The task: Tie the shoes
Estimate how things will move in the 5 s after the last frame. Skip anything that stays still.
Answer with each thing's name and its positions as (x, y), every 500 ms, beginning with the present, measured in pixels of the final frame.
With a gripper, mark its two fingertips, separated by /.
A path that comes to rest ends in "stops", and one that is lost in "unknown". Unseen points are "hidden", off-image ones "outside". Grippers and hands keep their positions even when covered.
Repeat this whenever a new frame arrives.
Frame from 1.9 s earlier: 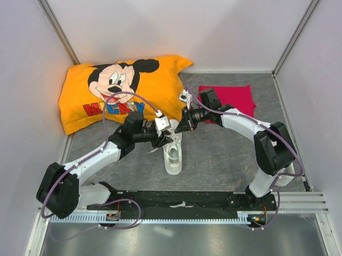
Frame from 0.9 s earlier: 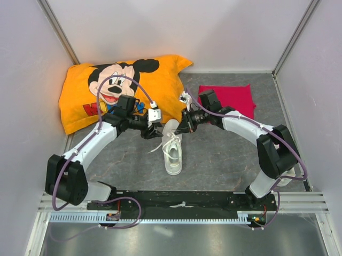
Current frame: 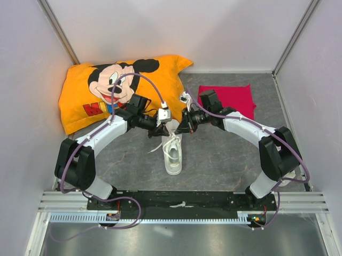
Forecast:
robot's left gripper: (169, 135)/(169, 135) (164, 136)/(164, 136) (160, 135)/(160, 135) (155, 134)/(155, 134) (160, 136)/(160, 136) (165, 137)/(165, 137) (165, 137)/(165, 137) (165, 136)/(165, 136) (159, 131)/(159, 131) (157, 135)/(157, 135) (157, 136)/(157, 136)
robot's right gripper: (175, 133)/(175, 133) (180, 134)/(180, 134) (190, 133)/(190, 133) (199, 138)/(199, 138) (195, 143)/(199, 132) (189, 150)/(188, 137) (182, 147)/(181, 136) (181, 140)/(181, 140) (185, 137)/(185, 137) (190, 141)/(190, 141) (193, 144)/(193, 144)

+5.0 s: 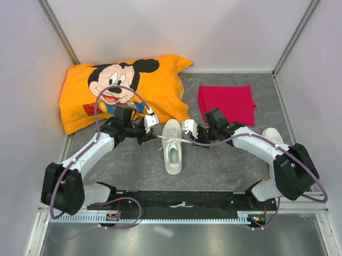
robot's left gripper: (157, 136)/(157, 136) (157, 137)/(157, 137) (154, 132)/(156, 138) (161, 142)/(161, 146) (167, 137)/(166, 143) (167, 140)/(167, 140) (162, 140)/(162, 140) (162, 140)/(162, 141) (165, 139)/(164, 141) (166, 140)/(166, 140) (162, 137)/(162, 137)

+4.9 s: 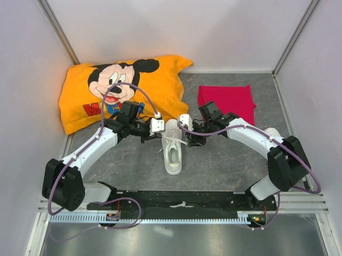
robot's left gripper: (162, 137)/(162, 137) (157, 138)/(157, 138) (149, 139)/(149, 139) (144, 142)/(144, 142) (141, 144)/(141, 144) (142, 145)/(142, 147) (154, 139)/(154, 148) (163, 141)/(163, 145) (158, 135)/(158, 135) stops
robot's right gripper: (188, 146)/(188, 143) (187, 147)/(188, 142) (188, 148)/(188, 141) (186, 145)/(186, 137) (185, 144)/(184, 135) (183, 145)/(182, 136) (181, 144)/(181, 140) (181, 141)/(181, 141) (183, 137)/(183, 137) (184, 137)/(184, 137) (187, 138)/(187, 138)

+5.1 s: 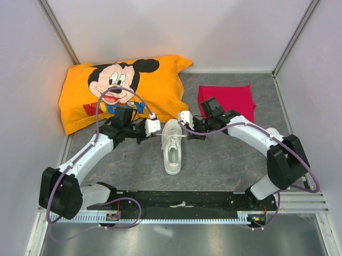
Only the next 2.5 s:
robot's left gripper: (156, 135)/(156, 135) (156, 136)/(156, 136) (156, 136)/(156, 136) (157, 135)/(157, 137) (151, 121)/(157, 137) (139, 107)/(152, 113)
robot's right gripper: (188, 138)/(188, 138) (188, 138)/(188, 138) (189, 138)/(189, 138) (189, 142)/(189, 139) (191, 138)/(196, 123) (211, 121)/(225, 115)

